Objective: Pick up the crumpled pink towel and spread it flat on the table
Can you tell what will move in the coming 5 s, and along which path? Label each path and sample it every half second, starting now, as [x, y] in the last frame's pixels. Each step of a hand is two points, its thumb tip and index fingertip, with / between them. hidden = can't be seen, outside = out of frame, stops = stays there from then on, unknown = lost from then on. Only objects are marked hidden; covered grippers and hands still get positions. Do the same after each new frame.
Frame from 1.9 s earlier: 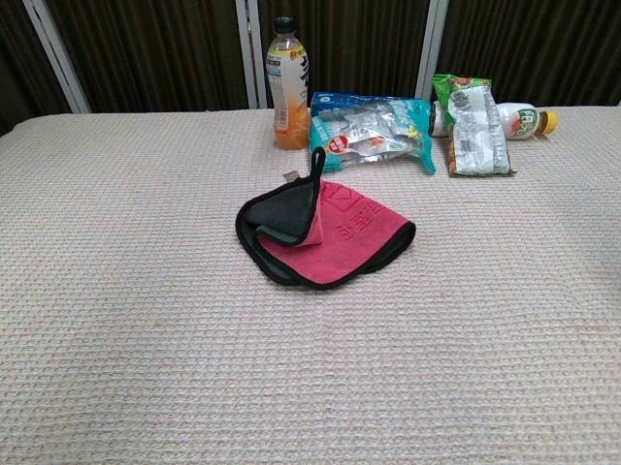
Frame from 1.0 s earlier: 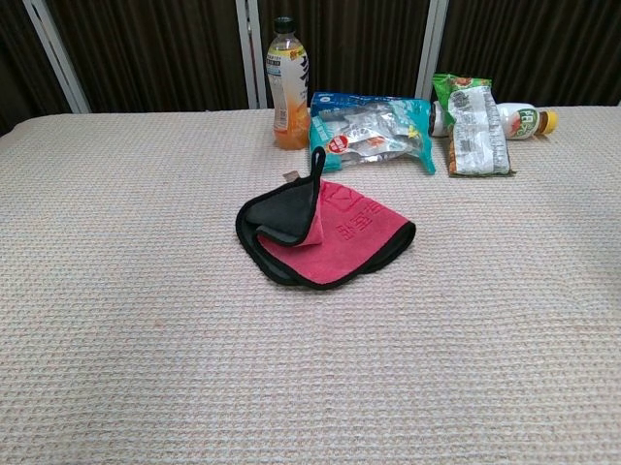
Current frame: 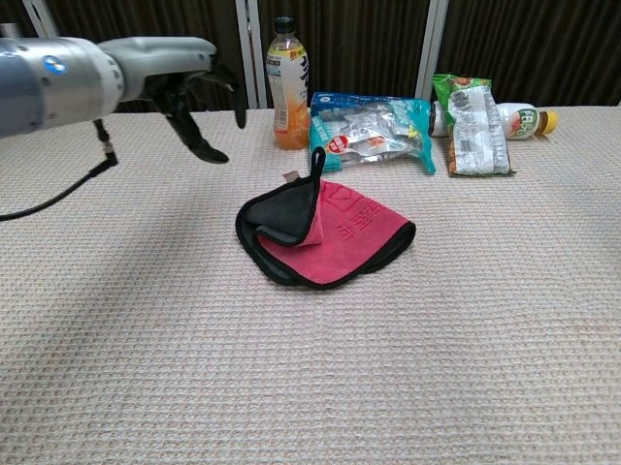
pink and grey towel: [322, 232] [322, 232] [322, 232] [322, 232] [321, 229] [323, 217] [353, 168] [397, 113] [406, 99] [431, 101] [446, 101]
left robot hand: [227, 160]/[242, 126] [283, 186]/[297, 161] [301, 200]/[314, 179] [301, 199]/[308, 183] [296, 187]/[305, 172] [305, 141]/[315, 124] [333, 35]/[344, 19] outside outside outside outside
right robot hand: outside outside outside outside outside outside outside outside outside [543, 136]/[555, 54] [487, 157]/[500, 88]

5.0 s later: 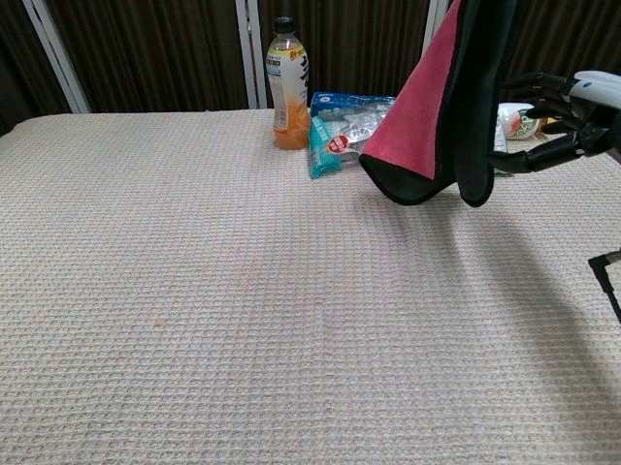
pink and grey towel: [446, 101] [455, 101] [454, 101] [450, 101] [449, 102] [454, 100] [457, 101] [454, 103] [449, 106] [444, 109] [429, 101]
right robot hand: [487, 157]/[500, 88] [482, 174]/[498, 116] [474, 188]/[489, 150] [464, 194]/[479, 169] [458, 189]/[471, 170] [456, 192]/[473, 169] [461, 191]/[479, 169] [467, 194]/[483, 173] [471, 186]/[486, 169] [499, 140]/[513, 126] [543, 71]/[558, 52]

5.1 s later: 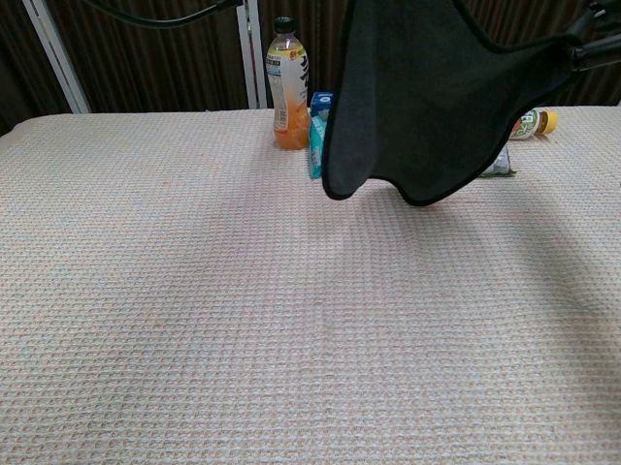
pink and grey towel: [426, 99] [401, 96] [381, 102] [374, 115] [375, 139] [372, 196] [390, 212] [399, 258] [402, 266] [416, 281] [429, 297]
left robot hand: outside outside outside outside [276, 66]/[268, 45] [250, 164]/[234, 146] [229, 189]/[219, 168] [215, 202]/[184, 195] [206, 215]/[175, 209] [187, 219]/[160, 214] [163, 236]/[166, 215]
right robot hand: [551, 57]/[567, 37] [545, 34]/[561, 14] [504, 27]/[518, 9] [490, 33]/[502, 18] [508, 86]/[521, 64] [517, 186]/[525, 167] [553, 215]/[556, 194] [557, 259]/[562, 238] [553, 288]/[561, 269] [559, 341]/[569, 322] [561, 403]/[532, 316]

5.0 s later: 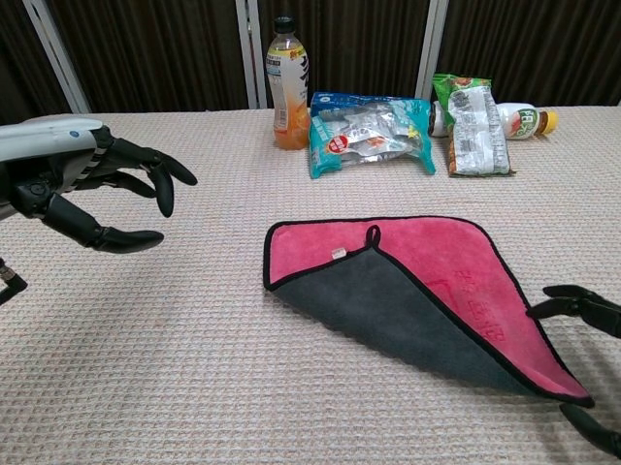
left robot hand: [162, 237]/[167, 215] [153, 233]/[175, 193] [175, 209]/[194, 169] [240, 236]/[256, 204] [333, 230]/[344, 214] [371, 252]/[385, 235] [383, 268]/[397, 253] [370, 270]/[382, 256] [362, 270]/[372, 256] [359, 269]/[370, 254] [338, 284]/[351, 268]
right robot hand: [561, 407]/[528, 313] [584, 397]/[551, 280] [619, 305]/[611, 197] outside outside outside outside outside outside outside outside

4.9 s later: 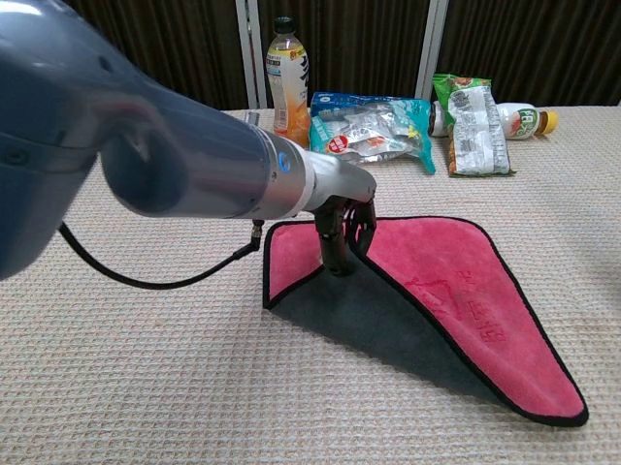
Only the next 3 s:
pink and grey towel: [427, 307] [420, 313] [411, 322] [410, 326] [407, 330] stops
left robot hand: [347, 271]/[360, 256] [312, 318]/[325, 302] [287, 386]/[298, 377] [271, 369]/[326, 299] [211, 306]/[279, 190] outside outside

